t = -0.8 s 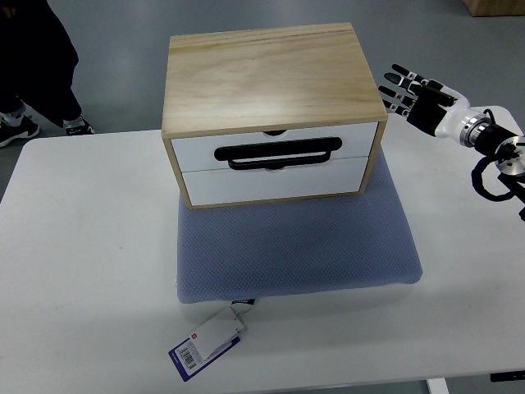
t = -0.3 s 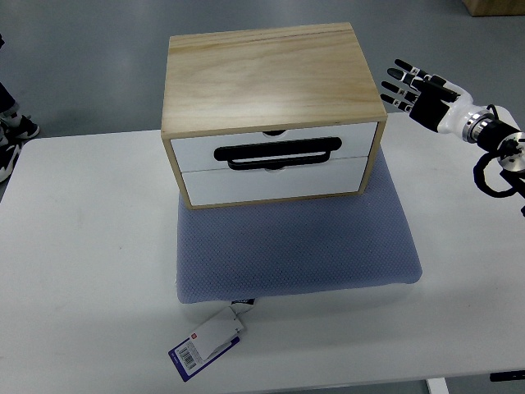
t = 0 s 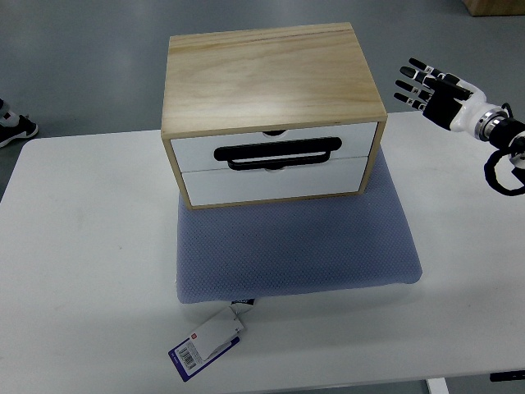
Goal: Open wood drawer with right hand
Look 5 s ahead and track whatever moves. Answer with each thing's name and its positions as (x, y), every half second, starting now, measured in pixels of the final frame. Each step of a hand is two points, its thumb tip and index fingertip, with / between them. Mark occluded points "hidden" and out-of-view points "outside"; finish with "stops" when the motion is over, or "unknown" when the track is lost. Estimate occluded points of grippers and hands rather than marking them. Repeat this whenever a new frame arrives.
black and white robot hand: (427, 81)/(410, 60) (467, 67)/(448, 40) (474, 29)/(454, 4) (418, 91)/(385, 54) (361, 153)/(315, 103) (315, 201)/(259, 142) (310, 199)/(258, 143) (311, 207)/(264, 153) (310, 208)/(266, 155) (311, 210)/(267, 157) (316, 219)/(268, 165)

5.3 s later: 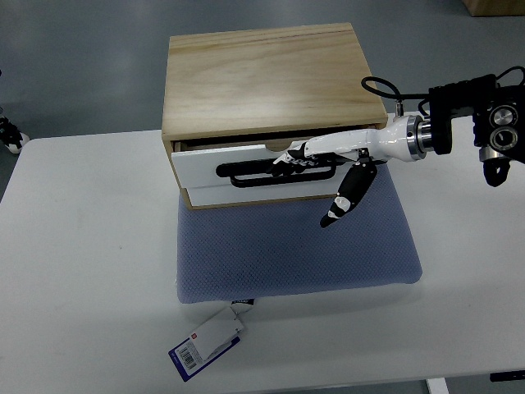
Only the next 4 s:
white-fronted wooden drawer with black handle: (276, 158) (280, 161) (281, 165) (282, 170) (283, 174) stops
black and white robot hand: (322, 226)/(270, 172) (334, 232)/(284, 179) (340, 242)/(287, 189) (345, 253)/(288, 199) (349, 263)/(290, 209) (361, 206)/(301, 144) (377, 152)/(320, 87) (408, 106)/(374, 64) (438, 61)/(427, 42)

